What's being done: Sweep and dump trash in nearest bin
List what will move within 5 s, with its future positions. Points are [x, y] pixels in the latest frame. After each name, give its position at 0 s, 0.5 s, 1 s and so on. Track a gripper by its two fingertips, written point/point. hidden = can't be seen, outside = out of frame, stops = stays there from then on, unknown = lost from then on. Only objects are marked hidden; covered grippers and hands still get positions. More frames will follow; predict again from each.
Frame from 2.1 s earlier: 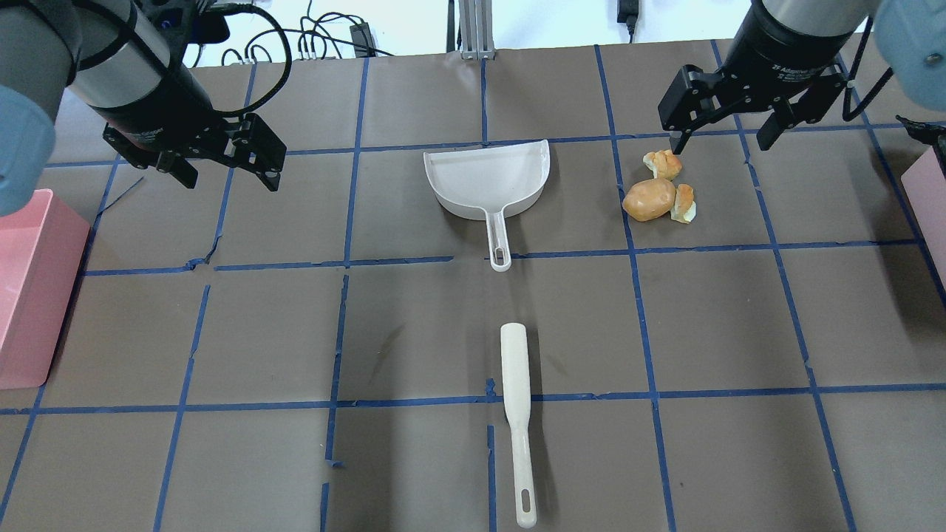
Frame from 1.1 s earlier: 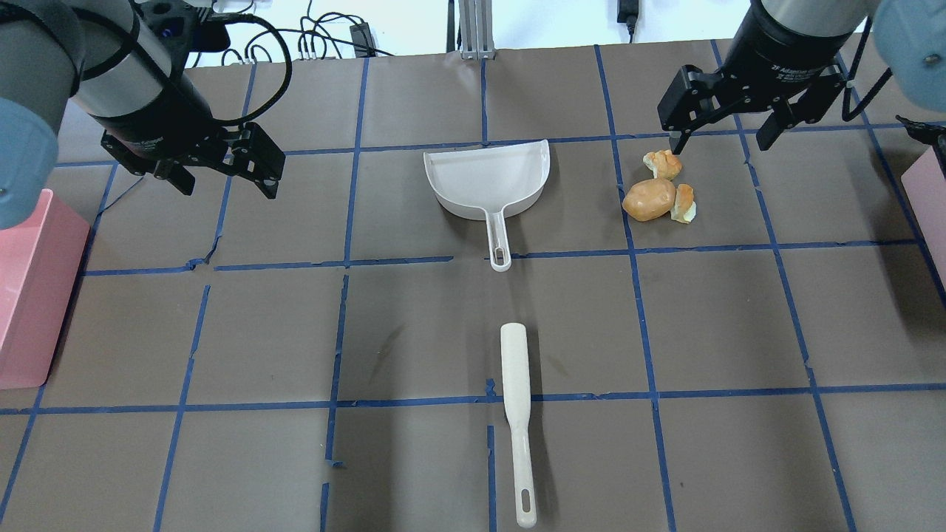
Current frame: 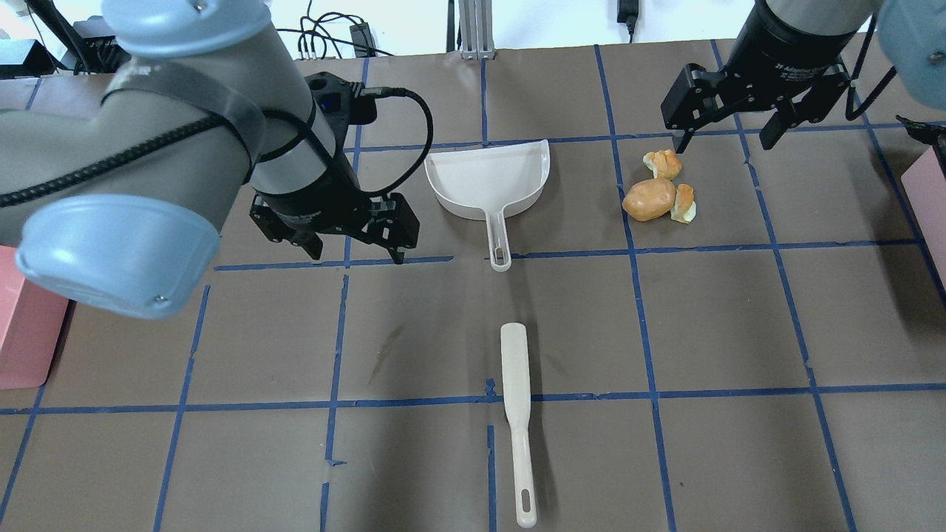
robot's left gripper: [324, 254]/[399, 257] [384, 317]/[457, 323] [424, 359]/[492, 363] [460, 381]/[526, 379] [485, 402]/[549, 399] [485, 433]/[548, 433] [485, 447]/[548, 445] [495, 463]/[559, 461] [496, 469]/[559, 466] [496, 473]/[556, 469] [516, 471]/[536, 470]

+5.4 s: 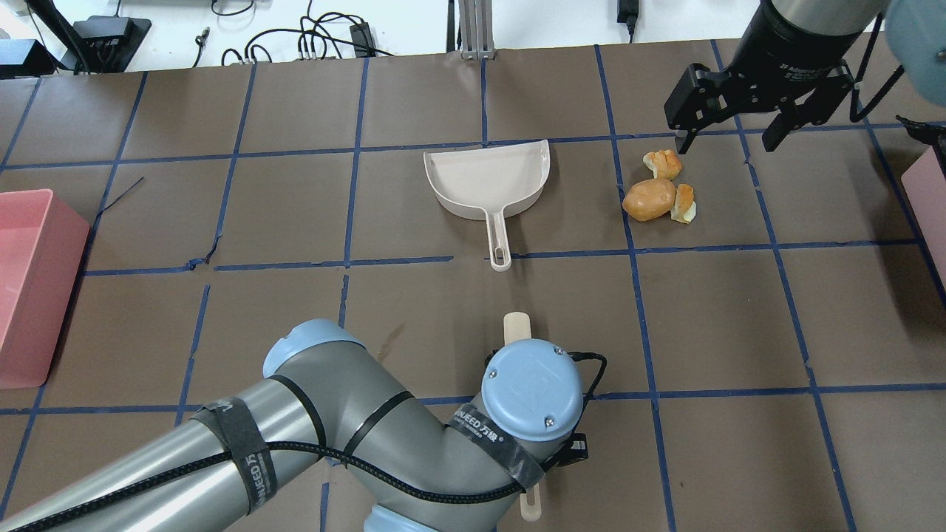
white hand brush: [522, 409] [488, 372] [416, 307] [345, 241] [269, 212] [258, 210] [257, 213] [257, 214] [259, 216] [260, 212] [264, 210]
white dustpan: [489, 188] [489, 188] [489, 188] [489, 188] [489, 188] [489, 188] [489, 188] [489, 188] [486, 187] [486, 177] [544, 138]
robot's left gripper: [517, 464]/[536, 463] [502, 467]/[523, 467] [449, 426]/[472, 428] [312, 299]/[333, 304] [223, 264]/[243, 268] [217, 265]/[237, 269] [216, 267]/[235, 272] [217, 269]/[237, 273] [218, 269]/[238, 274] stops
robot's right gripper: [681, 148]/[762, 146] [679, 138]/[759, 136] [640, 148]/[714, 145] [536, 183]/[594, 179] [476, 214]/[531, 207] [473, 248]/[527, 242] [478, 242]/[526, 237] [480, 246]/[522, 242] [491, 246]/[509, 244] [495, 237]/[513, 234] [565, 188]/[584, 184]

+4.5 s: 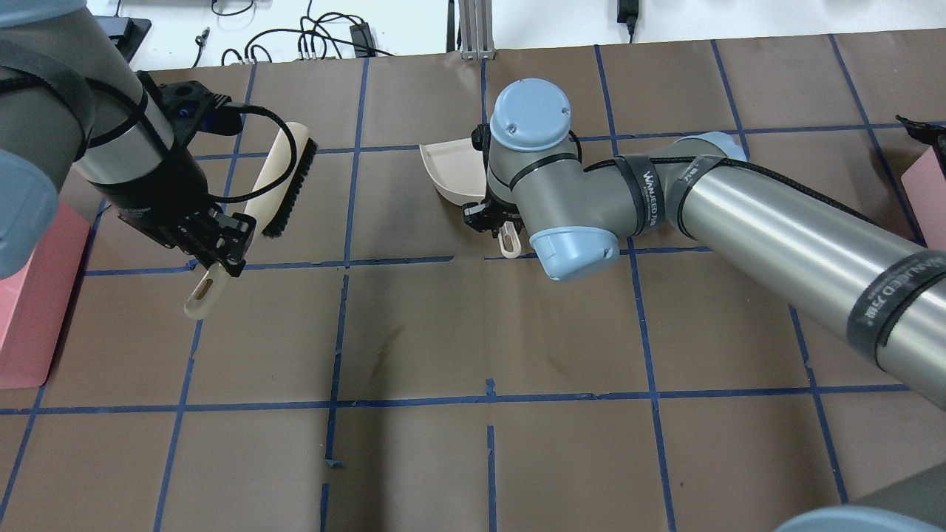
white hand brush: [260, 211] [264, 210] [287, 197] [342, 159] [469, 142] [561, 185] [603, 226] [620, 222] [639, 220] [645, 219] [657, 210]
white dustpan: [486, 176] [548, 136] [660, 129] [766, 143] [795, 175] [790, 183] [782, 178] [771, 187] [764, 186] [755, 185] [750, 188]
robot's left gripper: [219, 266]/[239, 270] [224, 265]/[244, 269] [231, 263]/[251, 266] [312, 212]/[332, 215] [462, 186]/[481, 188] [549, 233]/[567, 233] [590, 275]/[607, 273] [613, 273]/[628, 270] [632, 269]/[648, 266] [641, 269]/[657, 267] [653, 259]/[669, 258]
robot's right gripper: [496, 234]/[515, 231] [573, 185]/[592, 181] [735, 161]/[750, 152] [872, 160]/[875, 146] [908, 159]/[900, 144] [896, 147]/[886, 133] [888, 152]/[879, 138] [874, 163]/[865, 149] [864, 165]/[857, 151] [857, 164]/[849, 150] [853, 169]/[845, 155]

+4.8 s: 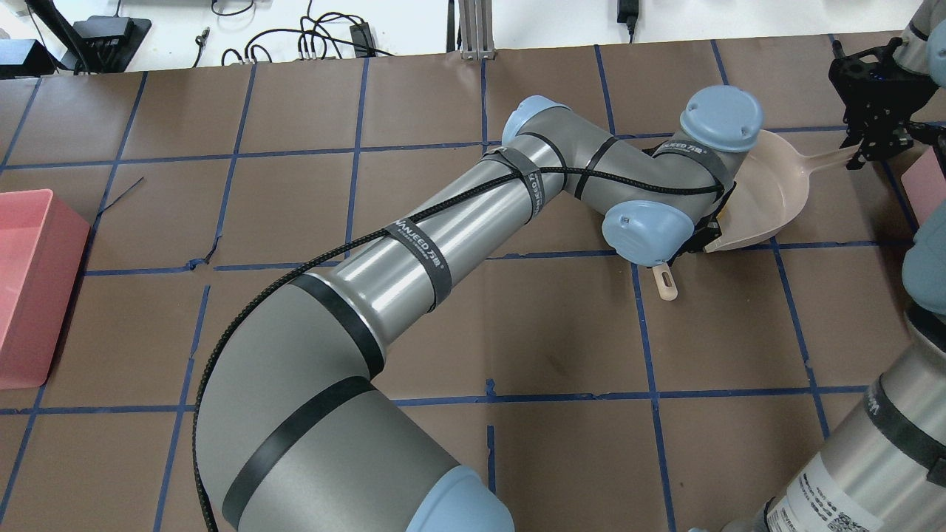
white hand brush: [652, 213] [665, 205] [686, 205] [708, 206] [729, 207] [687, 182] [605, 156] [540, 173] [501, 254] [476, 330] [490, 380]
white dustpan: [752, 188] [747, 189] [746, 189] [746, 189] [746, 189] [746, 185] [769, 141] [782, 115] hidden hidden hidden
robot's left gripper: [649, 262]/[664, 261] [661, 255]/[678, 254] [684, 257]/[701, 258] [713, 256]/[730, 259] [732, 259]/[750, 263] [673, 236]/[691, 239] [583, 201]/[601, 204] [498, 211]/[516, 214] [451, 301]/[470, 301] [465, 384]/[485, 383] [487, 430]/[506, 430]
robot's right gripper: [854, 168]/[846, 154] [850, 169]/[843, 155] [846, 166]/[839, 153] [843, 167]/[836, 153] [842, 166]/[835, 152] [846, 163]/[840, 148] [860, 157]/[856, 141] outside outside outside outside

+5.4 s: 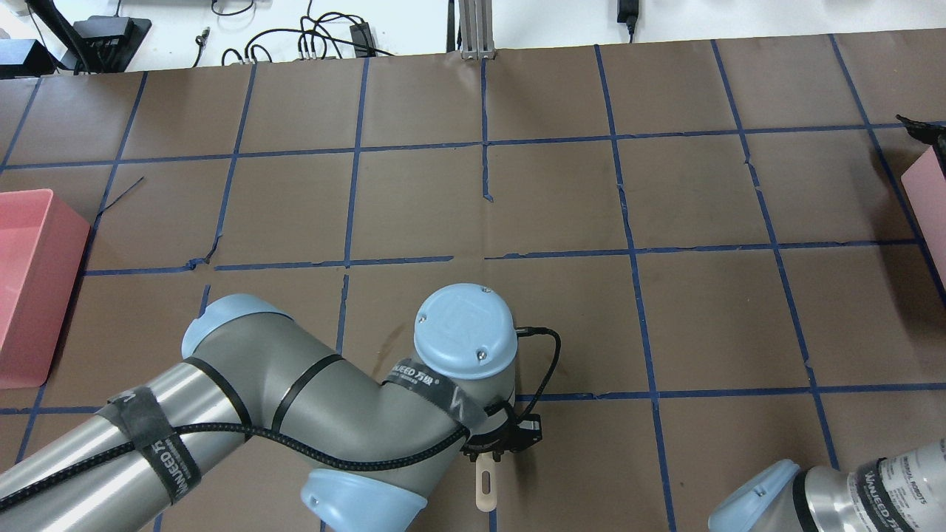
white hand brush: [485, 405] [491, 419] [494, 432] [492, 440] [490, 436] [489, 433] [488, 433] [488, 433] [496, 433] [509, 436] [510, 436]
white dustpan: hidden hidden hidden hidden hidden hidden hidden [844, 118] [748, 113] [634, 110] [561, 124]
robot's left gripper: [476, 454]/[495, 454] [477, 472]/[496, 469] [490, 478]/[509, 477] [482, 491]/[501, 492] [481, 490]/[500, 490] [477, 483]/[495, 484] [477, 482]/[495, 483] [478, 481]/[496, 481] [480, 478]/[498, 478] [463, 474]/[514, 475] [463, 465]/[521, 467]
robot's right gripper: outside outside outside outside outside outside outside outside [801, 162]/[824, 158] [665, 162]/[686, 159] [582, 173]/[602, 171]

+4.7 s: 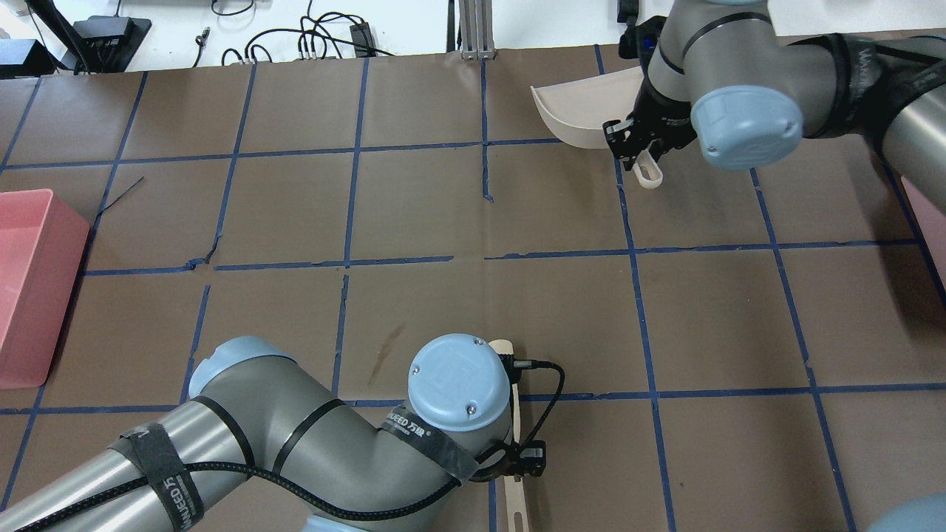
white dustpan: [600, 114] [541, 129] [507, 149] [477, 171] [477, 178] [479, 182] stops
robot's left gripper: [464, 472]/[515, 473] [460, 460]/[526, 461] [443, 422]/[515, 429] [348, 352]/[422, 367] [285, 302]/[362, 317] [223, 264]/[301, 272] [196, 220]/[269, 226] [198, 195]/[269, 201] [194, 168]/[266, 175] [199, 159]/[271, 167] [227, 160]/[299, 172]
robot's right gripper: [631, 165]/[652, 162] [559, 181]/[579, 178] [501, 207]/[520, 203] [482, 222]/[501, 220] [483, 231]/[502, 229] [483, 238]/[502, 236] [482, 240]/[500, 239] [480, 240]/[505, 239] [473, 219]/[528, 217] [570, 150]/[638, 150] [657, 130]/[735, 131]

